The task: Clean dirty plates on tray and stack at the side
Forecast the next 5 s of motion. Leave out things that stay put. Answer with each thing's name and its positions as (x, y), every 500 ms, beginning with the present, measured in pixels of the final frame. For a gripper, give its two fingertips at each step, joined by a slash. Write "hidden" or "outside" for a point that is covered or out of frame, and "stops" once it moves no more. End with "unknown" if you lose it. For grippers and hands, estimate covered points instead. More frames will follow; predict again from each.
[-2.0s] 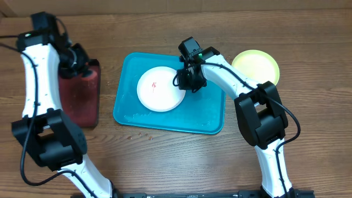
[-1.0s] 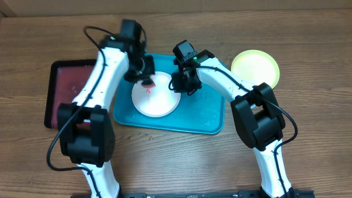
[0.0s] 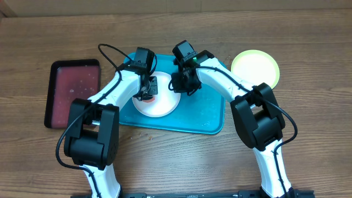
red and green sponge: (148, 97) (147, 97) (146, 97) (146, 97) (155, 97) (153, 98) (142, 94) (150, 92) (152, 95) (150, 95) (145, 94)
robot's left gripper: (142, 91)/(146, 90) (142, 81)/(151, 80) (140, 89)/(151, 88) (145, 89)/(146, 89) (156, 89)/(156, 89) (151, 93)/(151, 93) (139, 85)/(139, 85) (154, 86)/(154, 86) (157, 90)/(157, 90) (153, 94)/(153, 94) (145, 85)/(145, 85)

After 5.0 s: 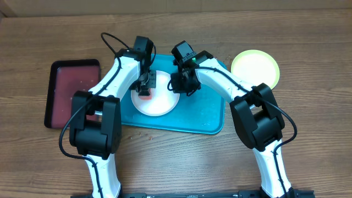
white plate: (155, 93) (155, 93) (155, 93) (155, 93) (155, 93) (154, 94) (153, 93) (153, 93) (153, 93) (156, 91) (166, 81)
red and green sponge: (145, 93) (156, 95) (152, 100) (143, 93) (156, 93) (152, 100) (134, 85) (102, 78) (81, 87) stops
robot's left gripper: (144, 86)/(144, 86) (159, 86)/(159, 86) (152, 96)/(152, 96) (138, 83)/(138, 83) (162, 88)/(162, 88) (149, 97)/(149, 97) (132, 75)/(132, 75) (86, 73)/(87, 73) (74, 82)/(78, 79) (75, 84)/(79, 81) (61, 81)/(83, 66)
robot's right gripper: (180, 91)/(180, 91) (180, 91)/(180, 91) (180, 91)/(180, 91) (180, 91)/(180, 91) (180, 91)/(180, 91) (179, 92)/(179, 92) (179, 92)/(179, 92) (179, 92)/(179, 92) (179, 92)/(179, 92) (179, 92)/(179, 92) (194, 72)/(194, 72)

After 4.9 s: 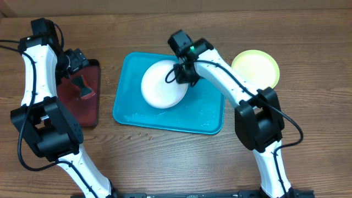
white plate: (164, 84) (176, 60) (185, 52) (178, 63) (227, 54) (252, 63) (256, 71) stops
robot's right gripper: (190, 78)/(190, 78) (204, 49)/(204, 49) (200, 41)/(200, 41) (188, 52)/(188, 52) (255, 51)/(255, 51) (287, 74)/(287, 75) (268, 72)/(285, 80) (272, 72)/(295, 81) (234, 95)/(265, 97) (229, 98)/(259, 98) (234, 107)/(264, 102)

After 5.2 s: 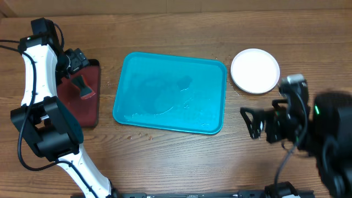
robot's left gripper: (62, 81)/(84, 66) (62, 80)/(84, 65) (62, 80)/(84, 65) (62, 80)/(84, 65) (62, 80)/(84, 65) (62, 80)/(84, 65) (62, 80)/(84, 65) (62, 81)/(84, 66) (52, 73)/(78, 57) (67, 79)/(96, 68) (87, 94)/(115, 89)
robot's right gripper: (240, 111)/(270, 102) (243, 132)/(272, 119) (243, 122)/(272, 110) (247, 112)/(276, 103) (250, 112)/(279, 108) stops

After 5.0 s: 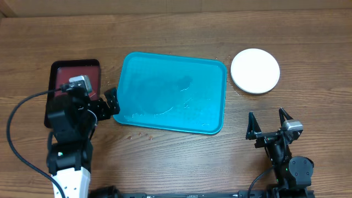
robot's left gripper: (87, 94)/(115, 89) (94, 104)/(122, 105) (94, 112)/(123, 112) (84, 121)/(112, 115) (89, 119)/(119, 115) stops

